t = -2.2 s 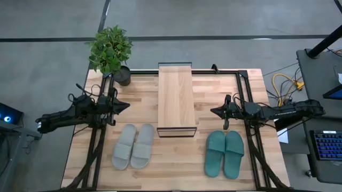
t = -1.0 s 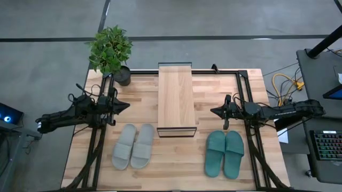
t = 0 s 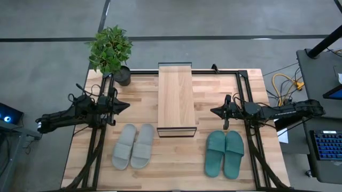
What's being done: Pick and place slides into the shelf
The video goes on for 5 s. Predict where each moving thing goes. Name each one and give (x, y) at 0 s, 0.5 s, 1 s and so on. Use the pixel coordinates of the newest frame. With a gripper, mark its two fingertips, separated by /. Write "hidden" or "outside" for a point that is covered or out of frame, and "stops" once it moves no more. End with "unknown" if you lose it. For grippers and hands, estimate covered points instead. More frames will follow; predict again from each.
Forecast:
robot's left gripper: (132, 106)/(132, 106) (132, 106)/(132, 106) (132, 106)/(132, 106) (123, 86)/(123, 86) (126, 82)/(126, 82) (138, 83)/(137, 88) (138, 87)/(137, 93) (143, 90)/(142, 95) (147, 89)/(147, 94) (152, 91)/(151, 95) (155, 94)/(155, 97)
robot's right gripper: (210, 110)/(210, 110) (210, 110)/(210, 110) (210, 109)/(210, 109) (219, 99)/(219, 99) (228, 91)/(228, 91) (216, 95)/(217, 91) (222, 100)/(222, 95) (219, 120)/(219, 117) (224, 139)/(223, 135) (226, 149)/(226, 145) (222, 148)/(222, 145)

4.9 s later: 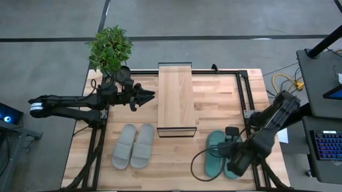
teal slide sandal: (215, 153) (215, 153) (215, 153) (215, 153) (216, 152) (216, 151) (213, 150) (212, 145) (205, 132) (198, 126) (196, 122)
robot's left gripper: (155, 93)/(154, 96) (154, 95)/(153, 99) (154, 95)/(153, 99) (154, 95)/(153, 99) (154, 95)/(153, 99) (154, 95)/(153, 99) (154, 95)/(153, 99) (154, 94)/(153, 98) (152, 98)/(148, 100) (160, 104)/(157, 103) (166, 105)/(163, 103)
robot's right gripper: (222, 150)/(222, 147) (218, 148)/(219, 144) (216, 151)/(217, 145) (218, 151)/(219, 145) (219, 145)/(220, 141) (219, 141)/(219, 141) (215, 139)/(215, 139) (212, 127)/(212, 127) (204, 113)/(204, 113) (191, 108)/(191, 108) (188, 108)/(188, 108)

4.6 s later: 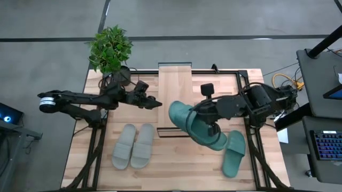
teal slide sandal: (197, 125) (196, 122) (196, 121) (197, 119) (197, 118) (197, 117) (198, 114) (193, 108) (188, 101) (179, 101) (175, 106)
robot's left gripper: (162, 104)/(158, 103) (168, 105)/(165, 103) (172, 107)/(170, 105) (172, 110)/(169, 107) (172, 111)/(170, 108) (173, 109)/(173, 108) (174, 105)/(174, 105) (174, 101)/(174, 101) (165, 99)/(165, 99) (157, 99)/(157, 99) (156, 108)/(156, 107)
robot's right gripper: (190, 110)/(190, 110) (188, 107)/(188, 107) (188, 107)/(188, 107) (188, 104)/(188, 104) (188, 104)/(188, 104) (187, 105)/(187, 105) (185, 104)/(185, 103) (194, 86)/(195, 81) (208, 71)/(209, 67) (210, 70)/(211, 67) (211, 71)/(212, 68)

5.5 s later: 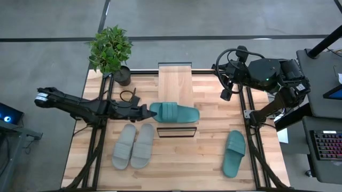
teal slide sandal: (174, 113) (173, 117) (173, 119) stops
robot's left gripper: (155, 114)/(156, 114) (155, 119)/(155, 119) (154, 122)/(154, 122) (152, 128)/(154, 127) (148, 137)/(151, 135) (149, 118)/(147, 120) (149, 105)/(145, 112) (154, 102)/(152, 110) stops
robot's right gripper: (211, 71)/(212, 68) (211, 71)/(212, 68) (211, 71)/(212, 68) (211, 71)/(212, 68) (211, 71)/(212, 68) (211, 73)/(212, 70) (220, 112)/(220, 110) (225, 128)/(225, 126) (234, 149)/(234, 147) (232, 158)/(233, 152) (235, 154)/(237, 148)

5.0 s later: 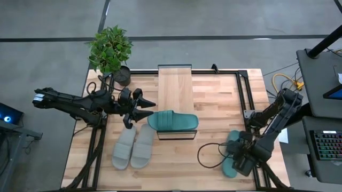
teal slide sandal: (234, 153) (234, 153) (233, 152) (233, 152) (227, 151) (223, 152) (219, 148) (213, 141) (208, 133) (205, 129) (203, 126)
robot's left gripper: (155, 105)/(153, 112) (155, 105)/(153, 112) (155, 105)/(153, 112) (155, 105)/(153, 112) (156, 104)/(154, 111) (155, 103)/(153, 110) (153, 101)/(151, 107) (153, 104)/(149, 108) (158, 109)/(155, 106) (164, 110)/(162, 105) (171, 112)/(169, 106)
robot's right gripper: (235, 154)/(237, 148) (235, 152)/(236, 146) (234, 150)/(236, 145) (236, 147)/(236, 146) (232, 141)/(232, 141) (226, 141)/(226, 141) (222, 142)/(222, 142) (217, 127)/(217, 127) (208, 118)/(208, 118) (202, 116)/(202, 116) (201, 115)/(201, 115)

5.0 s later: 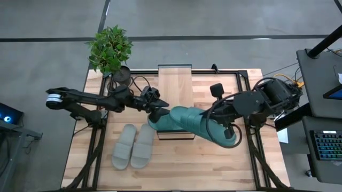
teal slide sandal: (203, 126) (204, 125) (204, 123) (203, 122) (201, 122) (200, 120) (201, 120) (201, 111) (191, 104) (182, 98) (176, 94)
robot's left gripper: (171, 112)/(169, 106) (173, 114)/(171, 108) (173, 116)/(172, 110) (174, 117)/(173, 112) (174, 117)/(174, 111) (174, 118)/(174, 111) (175, 115)/(175, 114) (176, 106)/(176, 106) (173, 95)/(173, 95) (158, 90)/(158, 89) (153, 95)/(153, 95)
robot's right gripper: (201, 115)/(201, 115) (200, 113)/(200, 113) (200, 112)/(200, 112) (201, 111)/(201, 111) (197, 114)/(197, 114) (195, 110)/(195, 110) (193, 110)/(193, 110) (194, 102)/(194, 101) (211, 84)/(212, 81) (215, 82)/(216, 79) (211, 85)/(212, 83)

